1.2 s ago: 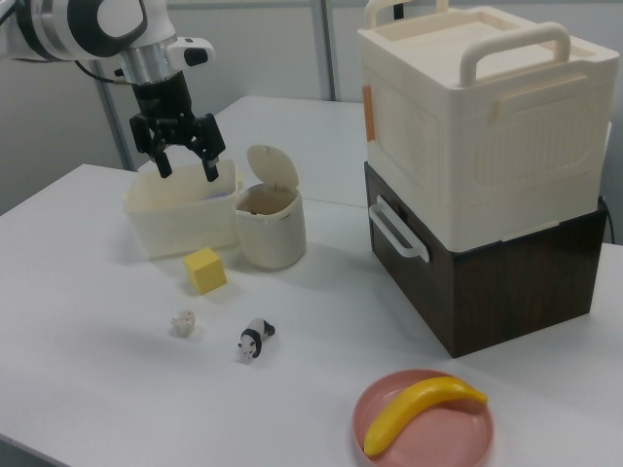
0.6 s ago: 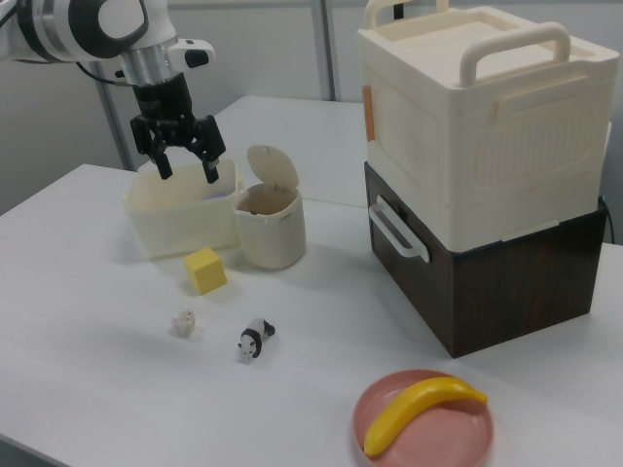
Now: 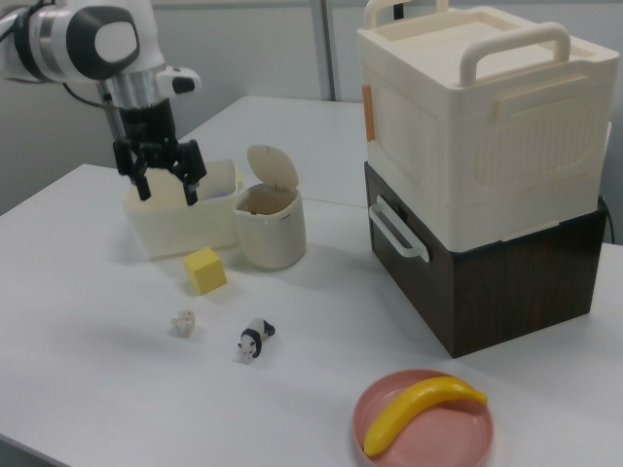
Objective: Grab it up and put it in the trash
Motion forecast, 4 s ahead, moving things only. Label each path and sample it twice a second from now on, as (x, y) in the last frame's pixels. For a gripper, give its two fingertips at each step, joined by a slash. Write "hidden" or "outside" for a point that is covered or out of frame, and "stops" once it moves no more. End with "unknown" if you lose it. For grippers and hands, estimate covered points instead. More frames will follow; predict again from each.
crumpled white paper ball: (183, 323) (183, 323) (183, 323) (180, 325) (197, 281) (216, 238) (258, 208) hidden hidden
gripper: (190, 205)/(148, 202) (188, 263)/(147, 259) (197, 306)/(156, 302) (191, 326)/(174, 325) (189, 311)/(184, 311) (224, 229)/(218, 229) (264, 168)/(255, 168) (279, 172)/(252, 171) (259, 186)/(224, 185)

